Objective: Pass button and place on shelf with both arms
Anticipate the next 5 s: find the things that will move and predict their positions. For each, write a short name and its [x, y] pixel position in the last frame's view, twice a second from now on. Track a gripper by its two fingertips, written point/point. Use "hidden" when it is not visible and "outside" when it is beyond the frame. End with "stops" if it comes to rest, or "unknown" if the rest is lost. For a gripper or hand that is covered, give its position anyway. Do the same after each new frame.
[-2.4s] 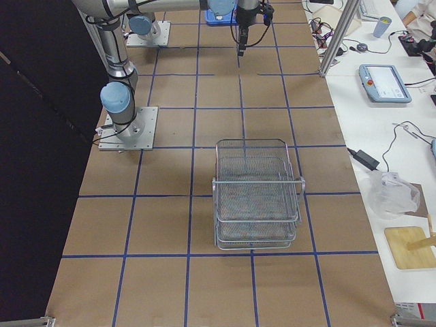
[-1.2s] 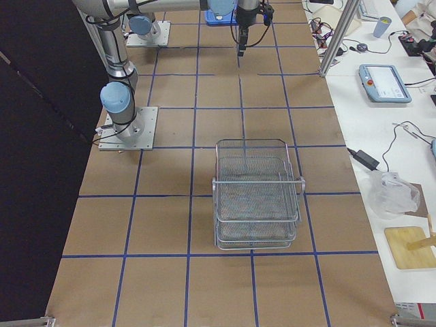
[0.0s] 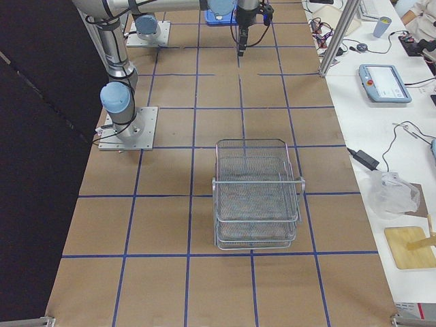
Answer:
robot's left gripper: outside outside outside outside outside [236, 5]/[249, 3] [235, 10]/[248, 8] [235, 12]/[247, 11] [234, 13]/[246, 12] [237, 13]/[242, 12] [243, 5]/[249, 5]

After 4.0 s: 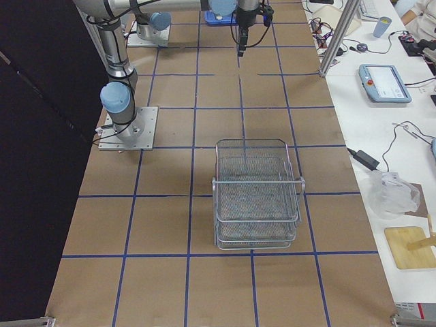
red push button with blue base: hidden hidden hidden hidden hidden [249, 30] [245, 30] [241, 29] [241, 27] [240, 25] [241, 22]
robot's left gripper: [235, 13]/[246, 12] [237, 12]/[242, 12] [244, 5]/[249, 4] [250, 8]/[257, 8] [250, 21]/[257, 21] [247, 27]/[254, 26] [241, 29]/[249, 29] [239, 28]/[247, 27] [238, 26]/[246, 25] stops
robot's right gripper: [241, 43]/[240, 56] [241, 43]/[240, 56] [243, 42]/[243, 56] [243, 39]/[246, 53] [239, 31]/[251, 44] [233, 31]/[253, 37] [233, 36]/[253, 35] [233, 32]/[252, 30] [232, 30]/[251, 30] [231, 27]/[251, 28] [232, 26]/[249, 27]

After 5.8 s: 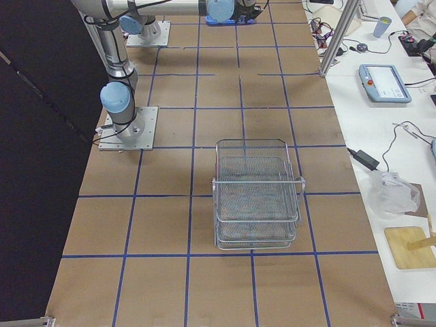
red push button with blue base: [243, 18] [243, 16] [246, 21] [251, 30] [255, 40] [274, 118] [265, 138] [259, 152] [256, 156] stops
robot's left gripper: [236, 21]/[244, 20] [236, 21]/[244, 21] [234, 16]/[248, 15] [241, 5]/[254, 3] outside outside outside outside outside stops
robot's right gripper: [236, 22]/[245, 22] [237, 20]/[246, 20] [237, 21]/[246, 20] [242, 31]/[251, 31] [261, 75]/[271, 74] [270, 130]/[280, 129] [259, 152]/[269, 152] [253, 156]/[264, 157] [249, 154]/[269, 156] [253, 120]/[277, 122] [252, 58]/[273, 62]

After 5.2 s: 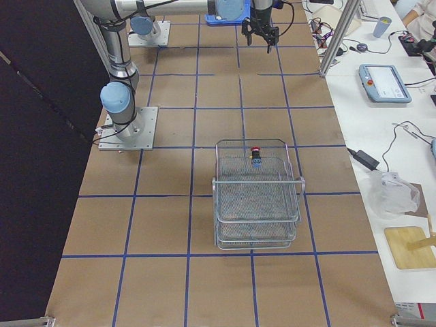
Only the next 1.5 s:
robot's right gripper: [251, 46]/[269, 53] [244, 35]/[253, 48] [246, 37]/[250, 51] [245, 42]/[247, 55]

